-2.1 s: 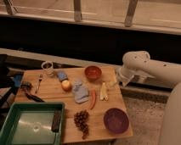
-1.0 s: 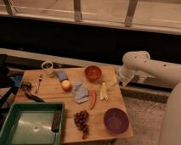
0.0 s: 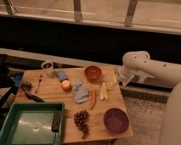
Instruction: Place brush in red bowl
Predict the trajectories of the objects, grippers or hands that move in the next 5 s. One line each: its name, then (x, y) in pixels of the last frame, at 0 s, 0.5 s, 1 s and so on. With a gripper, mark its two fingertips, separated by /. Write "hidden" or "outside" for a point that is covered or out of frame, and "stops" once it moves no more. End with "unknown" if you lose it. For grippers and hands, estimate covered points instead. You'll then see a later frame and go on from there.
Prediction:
robot's right gripper: (112, 85)/(125, 84) (106, 81)/(119, 78) (87, 78)/(100, 72) (70, 86)/(81, 77) (70, 87)/(81, 78) (64, 84)/(75, 74) (48, 81)/(57, 70) (35, 85)/(44, 72) (37, 85)/(45, 73) (33, 86)/(41, 75) (29, 87)/(38, 76)

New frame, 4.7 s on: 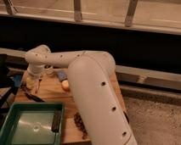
black-handled dish brush: (31, 92) (31, 92) (31, 92) (31, 92) (31, 92) (31, 92) (31, 90) (33, 83) (46, 82) (62, 82) (77, 81)
robot's right gripper: (32, 86)/(40, 76) (30, 87)/(38, 76) (26, 92)/(34, 81) (22, 97)/(30, 87) (24, 99)/(32, 90) (28, 97)/(33, 92) (30, 95)/(33, 92) (31, 87)/(34, 83) (44, 86)/(48, 82) (60, 87)/(64, 84) (74, 83)/(78, 80)

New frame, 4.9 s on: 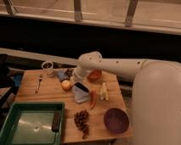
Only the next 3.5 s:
black-handled dish brush: (76, 81) (77, 80) (82, 79) (91, 78) (94, 78) (95, 78) (94, 78) (91, 86)
red bowl: (93, 73) (93, 73) (93, 73) (93, 73) (93, 73) (93, 74) (94, 75) (95, 78)
orange-red chili pepper: (93, 99) (93, 99) (93, 99) (93, 99) (93, 99) (93, 99) (94, 100) (98, 104)
robot's right gripper: (73, 83)/(77, 81) (74, 83)/(78, 80) (79, 80)/(83, 78) (88, 79)/(92, 77) (92, 79)/(96, 78) (89, 80)/(101, 78) (86, 77)/(101, 74) (85, 73)/(101, 69)

